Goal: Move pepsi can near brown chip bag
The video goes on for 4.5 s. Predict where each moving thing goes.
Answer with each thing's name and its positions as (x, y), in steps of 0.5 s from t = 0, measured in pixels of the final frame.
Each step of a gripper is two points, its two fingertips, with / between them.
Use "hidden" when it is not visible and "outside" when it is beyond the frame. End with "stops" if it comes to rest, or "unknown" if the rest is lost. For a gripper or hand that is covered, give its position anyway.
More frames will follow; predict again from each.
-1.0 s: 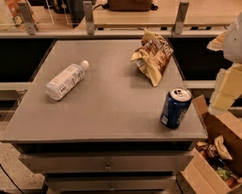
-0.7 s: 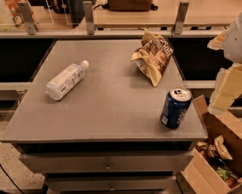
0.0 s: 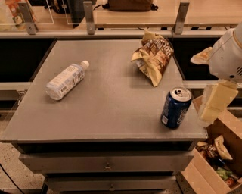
blue pepsi can: (176, 108) (175, 107) (174, 106) (175, 102) (175, 97) (175, 78) (172, 72) (170, 67) (171, 67) (173, 69)
robot gripper: (192, 60)/(202, 124) (177, 72)/(184, 123) (161, 84)/(166, 122) (161, 83)/(166, 113) (161, 82)/(165, 103) (162, 64)/(165, 84) (160, 59)/(163, 77) (159, 54)/(161, 70) (159, 55)/(162, 70) (164, 45)/(168, 79)

